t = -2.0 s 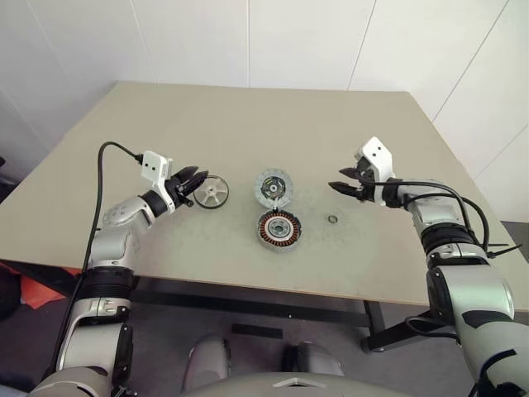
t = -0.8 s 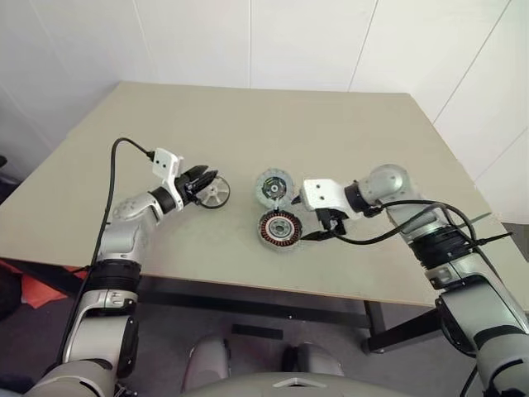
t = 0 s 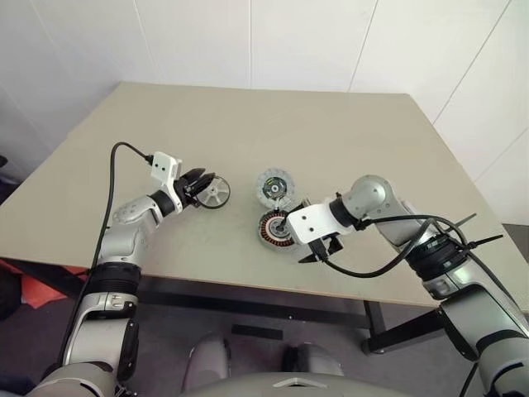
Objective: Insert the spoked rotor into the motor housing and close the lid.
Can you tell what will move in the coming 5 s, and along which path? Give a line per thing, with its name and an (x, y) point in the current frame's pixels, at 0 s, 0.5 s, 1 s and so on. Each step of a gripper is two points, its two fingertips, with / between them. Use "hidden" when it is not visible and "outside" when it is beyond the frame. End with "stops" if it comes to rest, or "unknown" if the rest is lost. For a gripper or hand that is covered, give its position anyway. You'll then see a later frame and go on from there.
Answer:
round motor housing with copper coils: (279, 231) (279, 231) (279, 226) (279, 222) (281, 205) (281, 194) (282, 193) (284, 193) stops
gray motor lid with circuit board: (274, 188) (274, 188) (275, 185) (277, 181) (282, 166) (282, 159) (284, 157) (287, 157) stops
right gripper: (298, 262)/(280, 226) (298, 263)/(280, 227) (294, 254)/(277, 219) (289, 245)/(274, 211) (286, 225)/(275, 191) (284, 214)/(275, 178) (285, 196)/(281, 166) (315, 194)/(329, 171) (326, 231)/(335, 206) (332, 232)/(340, 210) (336, 226)/(338, 218)

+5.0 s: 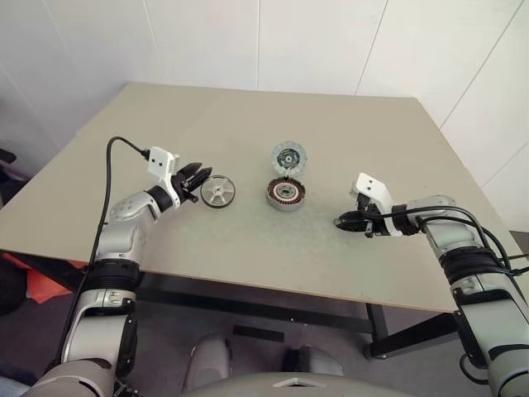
small metal ring: (338, 222) (312, 194) (287, 186) (286, 188) (285, 190) (285, 191) (284, 191) (284, 191) hidden (283, 191) (282, 191)
right gripper: (336, 226)/(338, 218) (309, 198)/(313, 189) (285, 190)/(288, 181) (284, 191)/(287, 184) (283, 192)/(286, 186) (281, 193)/(285, 186) (280, 188)/(284, 182) (279, 180)/(283, 177) (277, 188)/(280, 184) (280, 181)/(283, 178) (282, 179)/(285, 175)

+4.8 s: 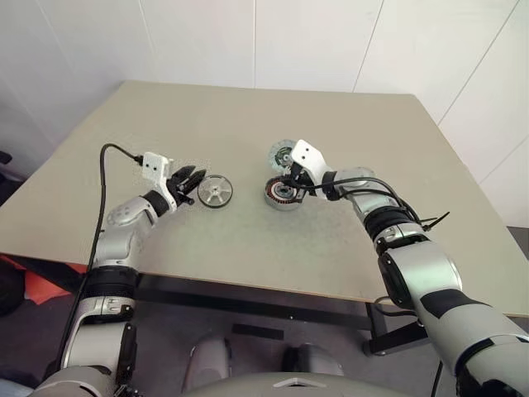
silver spoked rotor: (216, 191) (212, 192) (210, 191) (217, 193) (222, 194) (226, 191) (253, 189) (280, 187) (284, 187) (281, 189) (280, 189)
left gripper: (196, 166)/(207, 170) (198, 175)/(204, 176) (197, 186)/(201, 183) (206, 193)/(210, 188) (212, 193)/(217, 189) (216, 186)/(220, 183) (241, 184)/(245, 180) (267, 182)/(271, 177) (269, 179)/(274, 174) (242, 170)/(248, 169) (221, 161)/(225, 161)
right gripper: (280, 181)/(283, 178) (284, 175)/(288, 171) (286, 172)/(290, 169) (287, 172)/(290, 168) (288, 169)/(292, 165) (307, 148)/(311, 145) (318, 144)/(322, 140) (330, 140)/(333, 135) (330, 140)/(333, 135) (313, 146)/(317, 142) (292, 172)/(296, 169)

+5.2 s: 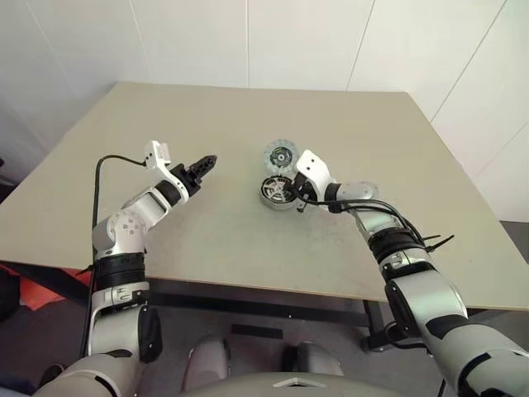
round motor housing with copper coils: (280, 193) (280, 193) (277, 193) (273, 193) (276, 193) (277, 192) (279, 191) (284, 185) (280, 168) (273, 200) (253, 202)
gray motor lid with circuit board: (282, 156) (282, 156) (278, 156) (275, 156) (279, 155) (286, 154) (293, 153) (308, 159) (320, 172) (314, 207) (295, 203)
silver spoked rotor: (280, 189) (280, 189) (277, 189) (273, 189) (276, 189) (277, 188) (279, 188) (285, 182) (283, 165) (274, 196) (253, 197)
left gripper: (213, 156)/(217, 156) (204, 156)/(208, 156) (199, 152)/(215, 161) (206, 166)/(222, 175) (206, 170)/(222, 179) (206, 170)/(222, 179) (206, 170)/(222, 179) (207, 176)/(223, 184) (208, 183)/(223, 191) (205, 185)/(221, 193) (203, 185)/(219, 194)
right gripper: (283, 188)/(286, 184) (294, 177)/(297, 174) (301, 211)/(291, 180) (290, 208)/(281, 177) (288, 210)/(278, 181) (284, 204)/(278, 186) (280, 198)/(277, 192) (284, 190)/(283, 184) (271, 172)/(275, 167) (258, 198)/(260, 191) (237, 199)/(238, 191)

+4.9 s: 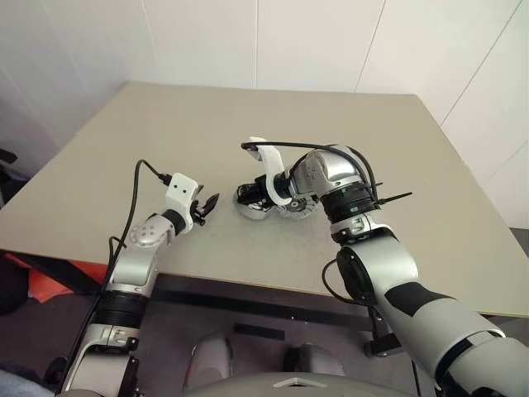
gray motor lid with circuit board: (296, 203) (289, 205) (286, 205) (283, 205) (283, 204) (266, 191) (253, 191) (245, 196) stops
left gripper: (203, 185)/(219, 194) (203, 185)/(218, 194) (204, 183)/(219, 190) (205, 181)/(220, 186) (207, 179)/(220, 183) (198, 177)/(212, 181) (193, 176)/(208, 180) (192, 174)/(207, 178) (192, 172)/(207, 175) stops
right gripper: (237, 199)/(238, 191) (234, 195)/(236, 190) (264, 201)/(266, 196) (294, 206)/(295, 201) (305, 211)/(308, 207) (271, 190)/(274, 185) (244, 183)/(248, 179) (232, 184)/(236, 179) (234, 184)/(238, 179) (239, 185)/(244, 177) (236, 198)/(245, 181)

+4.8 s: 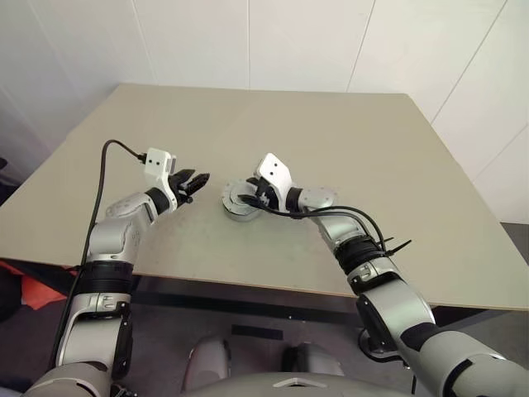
left gripper: (195, 170)/(210, 174) (190, 170)/(205, 174) (184, 170)/(199, 174) (180, 173)/(195, 177) (182, 177)/(197, 181) (184, 181)/(199, 185) (210, 182)/(221, 185) (229, 187)/(233, 188) (227, 199)/(231, 200) stops
right gripper: (237, 196)/(246, 180) (233, 200)/(244, 182) (229, 203)/(242, 183) (230, 204)/(242, 185) (229, 205)/(242, 185) (229, 206)/(241, 186) (229, 207)/(242, 187) (228, 207)/(242, 187) (231, 207)/(244, 186) (235, 205)/(246, 176) (243, 207)/(256, 195)

